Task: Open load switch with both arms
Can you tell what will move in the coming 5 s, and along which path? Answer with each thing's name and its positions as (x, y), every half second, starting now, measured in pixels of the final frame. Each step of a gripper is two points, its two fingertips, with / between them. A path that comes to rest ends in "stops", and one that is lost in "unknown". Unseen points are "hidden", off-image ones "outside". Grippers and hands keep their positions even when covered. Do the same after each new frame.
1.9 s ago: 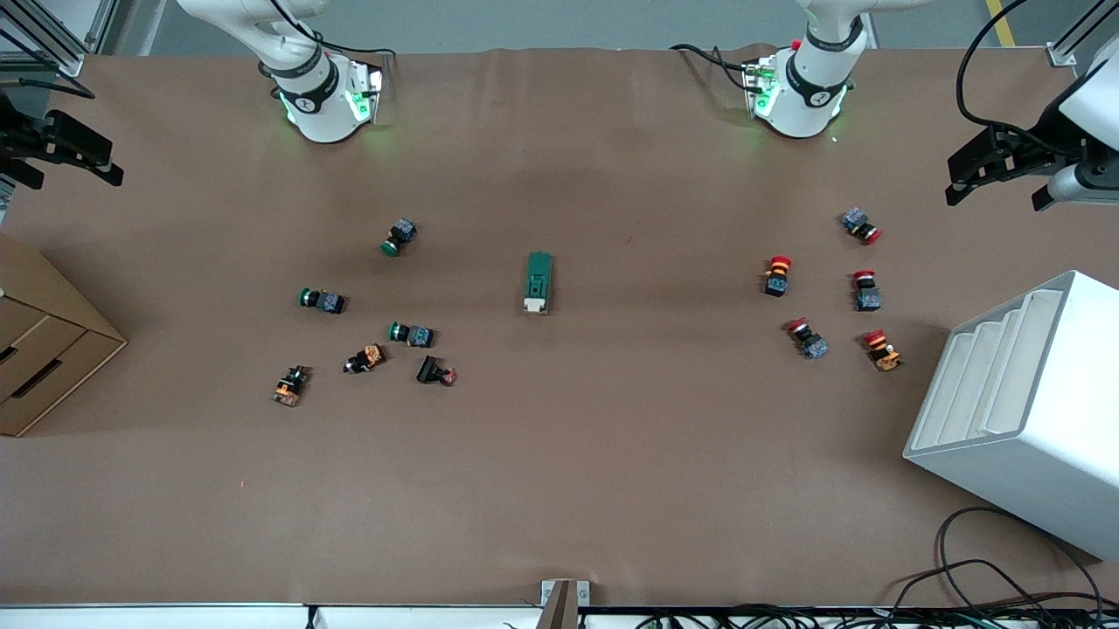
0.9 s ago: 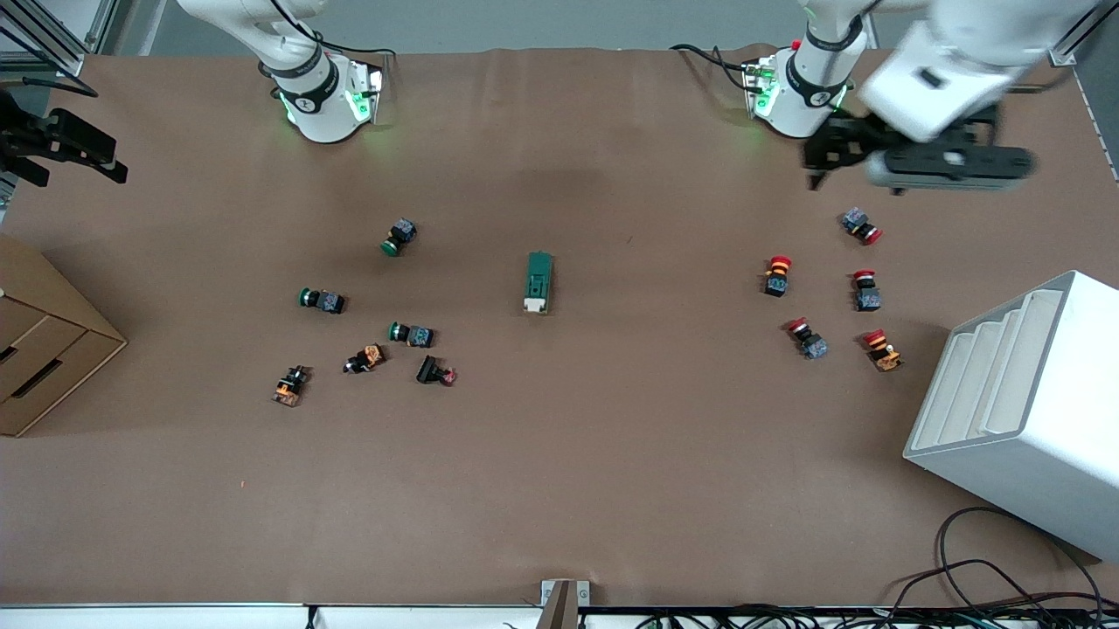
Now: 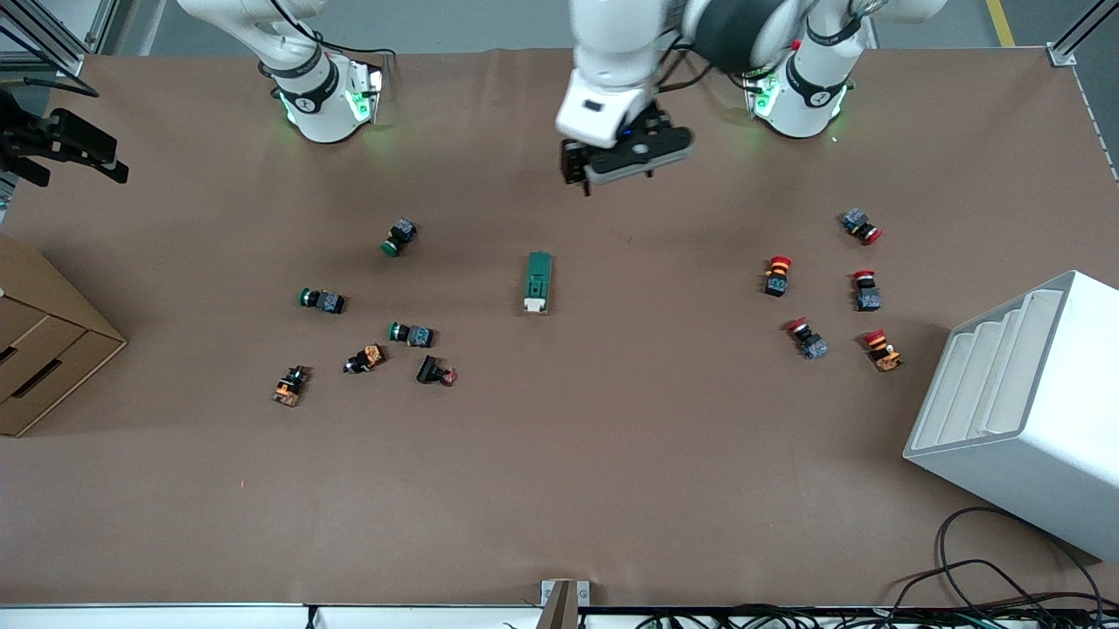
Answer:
robot's left gripper: (585, 191)/(642, 173) (522, 220)/(566, 200) (513, 235)/(553, 220) (515, 234)/(556, 228) (523, 234)/(564, 229) (524, 246)/(565, 243) (524, 254)/(564, 252) stops
robot's right gripper: (51, 180)/(124, 176) (53, 179)/(126, 176) (53, 179)/(126, 176) (56, 180)/(129, 176) (45, 178)/(120, 174) (46, 187)/(120, 183) (97, 240)/(164, 238) (212, 232)/(273, 253) (361, 247)/(405, 285) (436, 263)/(465, 307) (498, 273)/(515, 316)

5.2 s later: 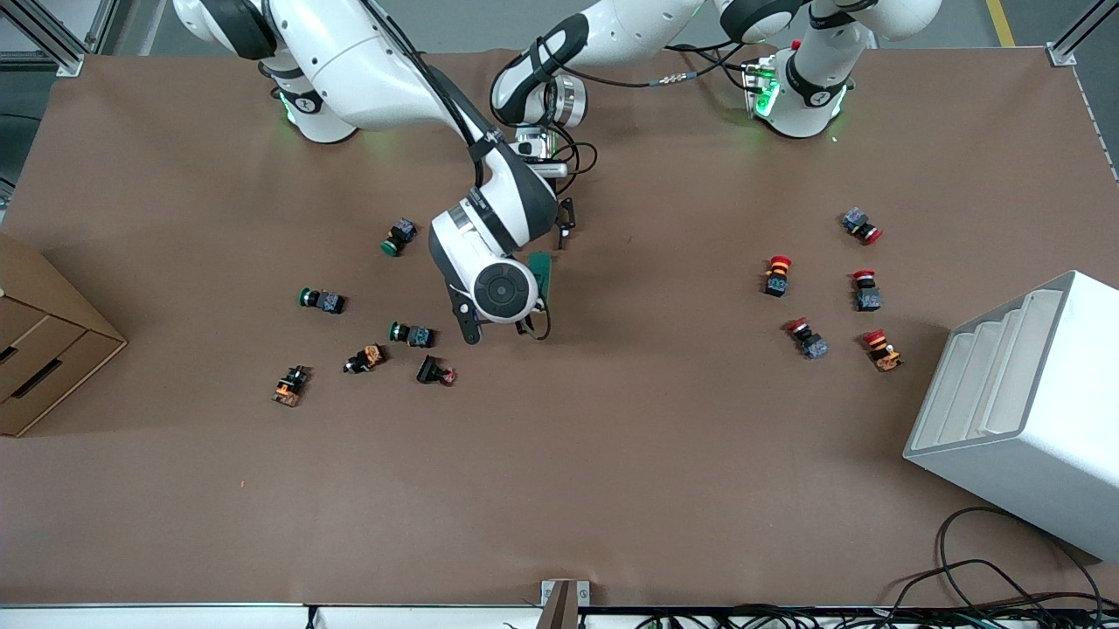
white load switch lever: (535, 302) (535, 302) hidden hidden hidden hidden hidden hidden hidden hidden (537, 267)
robot's right gripper: (507, 271)/(522, 314) (515, 275)/(526, 319) (527, 265)/(538, 308) (526, 245)/(539, 288) (523, 236)/(536, 280) (521, 228)/(535, 271) (525, 219)/(540, 262) (518, 220)/(533, 262) (516, 221)/(532, 263) (478, 257)/(507, 295) (392, 295)/(436, 326)

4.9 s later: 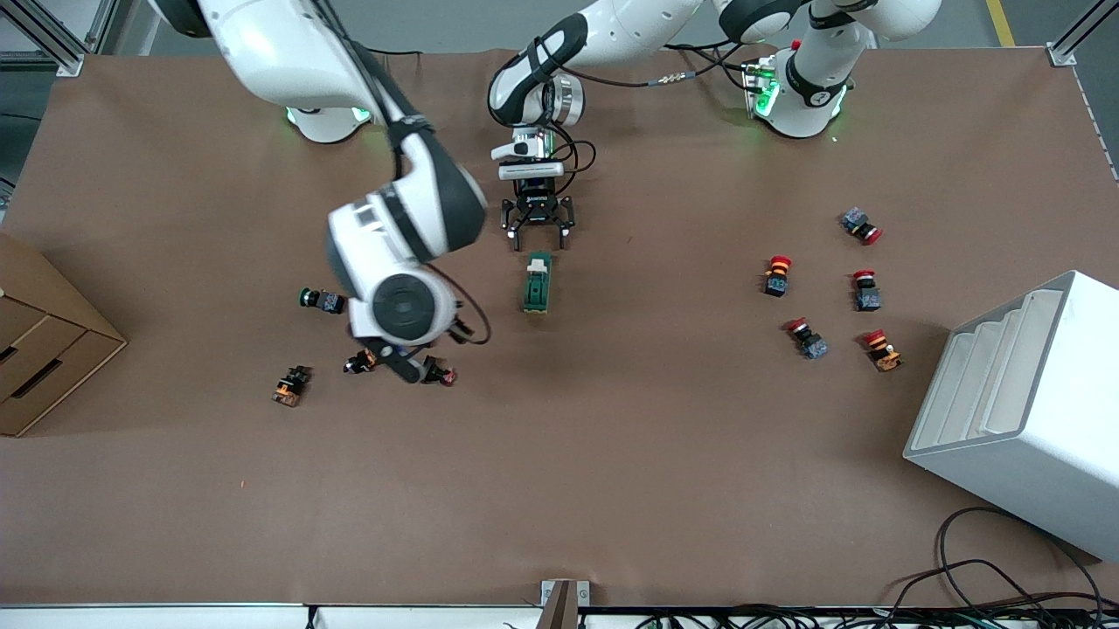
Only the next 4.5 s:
robot's left gripper: (518, 251)/(560, 249) (512, 258)/(554, 251) (494, 248)/(538, 234) (508, 260)/(556, 239) (573, 252)/(631, 228) (730, 239)/(800, 216) (885, 240)/(963, 225) (956, 229)/(1040, 223) (978, 216)/(1066, 215) (979, 199)/(1058, 199)
robot's right gripper: (413, 289)/(454, 322) (326, 305)/(378, 326) (214, 318)/(272, 327) (116, 312)/(175, 314) (78, 291)/(141, 294) (57, 285)/(123, 289) (67, 270)/(133, 273) (48, 251)/(117, 253) (41, 225)/(115, 226) (29, 192)/(104, 193)

